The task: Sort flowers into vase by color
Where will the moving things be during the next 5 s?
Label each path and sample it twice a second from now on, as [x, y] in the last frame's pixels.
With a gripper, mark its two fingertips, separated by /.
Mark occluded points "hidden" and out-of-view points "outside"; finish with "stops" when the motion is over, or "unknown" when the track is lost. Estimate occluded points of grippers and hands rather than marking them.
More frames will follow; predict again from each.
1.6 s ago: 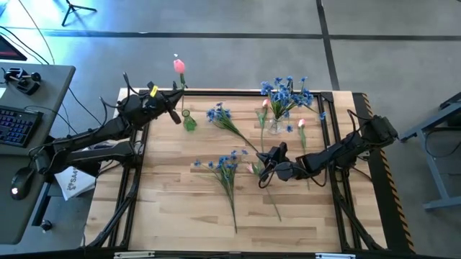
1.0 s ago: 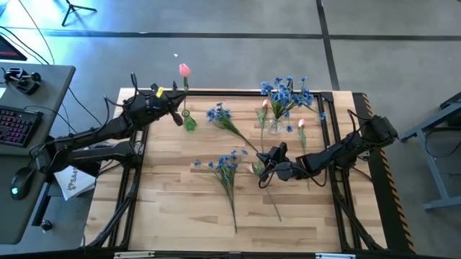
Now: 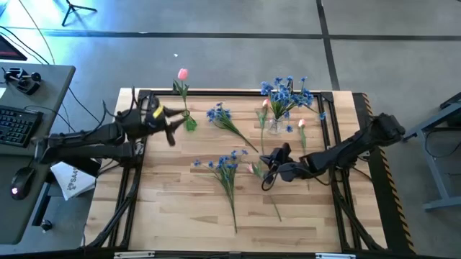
pink tulip: [264, 188] [263, 188] [262, 189] [264, 187] [251, 182] [243, 173] [240, 168] [238, 171] [230, 168] [202, 143] [172, 110]
robot's left gripper: [186, 112]/[188, 118] [197, 152]/[197, 155] [199, 159]/[199, 162] [200, 160]/[200, 163] [205, 173]/[205, 176] [223, 169]/[222, 175] [241, 161]/[240, 173] [244, 167]/[244, 175] [242, 168]/[242, 169] [207, 141]/[207, 141] [177, 106]/[177, 106]
robot's right gripper: [260, 158]/[261, 158] [262, 180]/[264, 177] [259, 183]/[262, 179] [259, 185]/[260, 184] [240, 184]/[240, 184] [239, 170]/[239, 170] [241, 164]/[241, 164] [236, 169]/[236, 169] [234, 174]/[234, 169] [243, 171]/[244, 160] [238, 163]/[240, 153]

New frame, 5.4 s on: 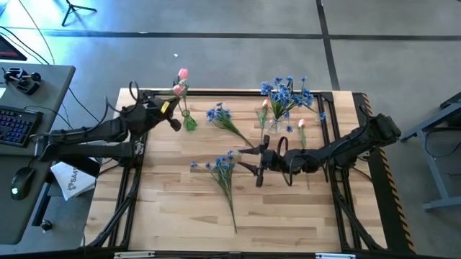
pink tulip: [179, 99] [184, 96] [185, 102] [191, 103] stops
pink tulip: [304, 150] [304, 150] [304, 150] [304, 150] [304, 150] [304, 150] [304, 150] [304, 150] [302, 152] [287, 163] [252, 161]
robot's left gripper: [180, 98]/[180, 98] [185, 97]/[185, 97] [176, 97]/[181, 102] [186, 123]/[188, 129] [196, 158]/[196, 164] [198, 161]/[198, 167] [199, 163]/[200, 170] [200, 164]/[200, 170] [200, 164]/[200, 170] [200, 164]/[200, 170] [203, 164]/[203, 170]
robot's right gripper: [238, 162]/[240, 152] [238, 162]/[240, 152] [238, 163]/[240, 153] [257, 172]/[259, 164] [259, 172]/[263, 164] [279, 166]/[285, 160] [298, 154]/[310, 147] [302, 151]/[310, 147] [304, 153]/[304, 153] [295, 177]/[295, 177] [251, 169]/[251, 169]

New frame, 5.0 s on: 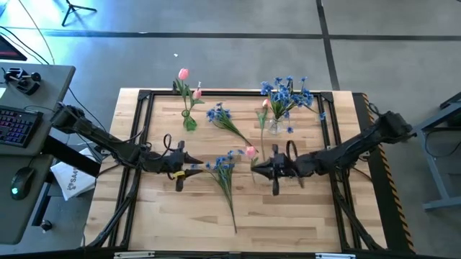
pink tulip: [252, 161] [243, 163] [235, 165] [232, 168] [206, 147] [174, 108] [175, 94] [180, 91] [182, 92] stops
robot's left gripper: [203, 164]/[203, 170] [217, 162]/[217, 171] [234, 161]/[234, 173] [240, 166]/[239, 170] [215, 148]/[215, 149] [175, 103]/[175, 103] [175, 91]/[175, 91] [182, 89]/[183, 90] [174, 89]/[179, 94] [177, 111]/[180, 117] [184, 137]/[186, 143]
robot's right gripper: [251, 169]/[251, 169] [236, 170]/[236, 170] [235, 171]/[235, 171] [235, 171]/[235, 170] [239, 169]/[240, 161] [239, 169]/[241, 162] [239, 169]/[241, 162] [239, 169]/[241, 162] [239, 170]/[241, 162] [243, 163]/[246, 157] [235, 146]/[242, 139]

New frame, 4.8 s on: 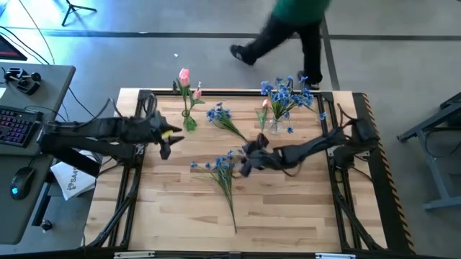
blue flower bunch: [228, 124] [228, 124] [228, 124] [248, 148] [256, 165] [259, 168] [259, 168] [257, 168] [246, 165] [237, 166] [250, 171]
blue flower bunch: [223, 183] [223, 183] [223, 183] [223, 183] [220, 189] [220, 191] stops
robot's left gripper: [182, 130]/[184, 136] [187, 143]/[189, 149] [188, 143]/[190, 150] [188, 143]/[190, 150] [189, 145]/[191, 151] [191, 146]/[193, 153] [191, 145]/[193, 152] [191, 145]/[193, 152] [194, 145]/[196, 152] [215, 162]/[215, 170] [235, 169]/[233, 177]
robot's right gripper: [238, 155]/[243, 148] [237, 138]/[242, 133] [242, 139]/[244, 137] [262, 156]/[262, 156] [273, 179]/[273, 178] [273, 185]/[276, 177] [268, 185]/[273, 177] [269, 181]/[269, 180] [254, 172]/[254, 172] [246, 166]/[246, 166] [242, 171]/[242, 171]

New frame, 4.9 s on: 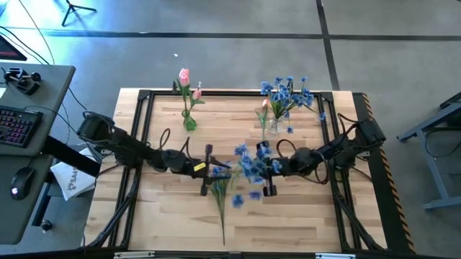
blue flower bunch: [251, 170] [242, 175] [238, 177] [243, 175] [244, 171] [273, 139] [303, 106] [291, 101] [283, 101] [279, 107] [279, 110]
robot's left gripper: [231, 168]/[230, 176] [244, 172]/[243, 180] [242, 172]/[242, 173] [234, 164]/[234, 164] [233, 164]/[233, 164] [224, 156]/[225, 160] stops
robot's right gripper: [244, 170]/[244, 170] [237, 173]/[237, 173] [235, 173]/[234, 169] [237, 172]/[238, 162] [229, 167]/[229, 166] [264, 144]/[264, 144] [289, 107]/[289, 107] [283, 106]/[283, 105] [279, 112]/[279, 111] [278, 116]/[286, 110] [281, 117]/[288, 109]

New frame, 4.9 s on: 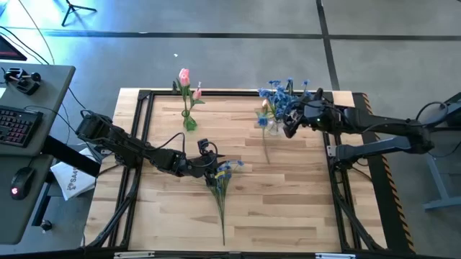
pink tulip: [264, 128] [264, 128] [264, 128] [264, 128] [260, 129] [244, 134] [227, 140] [208, 145] [202, 163] [199, 168] [199, 176]
robot's left gripper: [224, 156]/[225, 160] [224, 156]/[225, 160] [224, 156]/[225, 160] [224, 157]/[225, 161] [224, 157]/[225, 161] [215, 153]/[216, 157] [201, 153]/[203, 156] [208, 173]/[208, 178] [212, 172]/[211, 179] [214, 171]/[211, 183] [213, 176]/[213, 178]
robot's right gripper: [280, 115]/[288, 107] [279, 139]/[282, 132] [262, 174]/[265, 168] [265, 163]/[272, 155] [262, 150]/[267, 146] [264, 154]/[264, 153] [246, 159]/[246, 159] [237, 165]/[237, 165] [234, 176]/[234, 176] [232, 178]/[232, 178] [232, 173]/[232, 173]

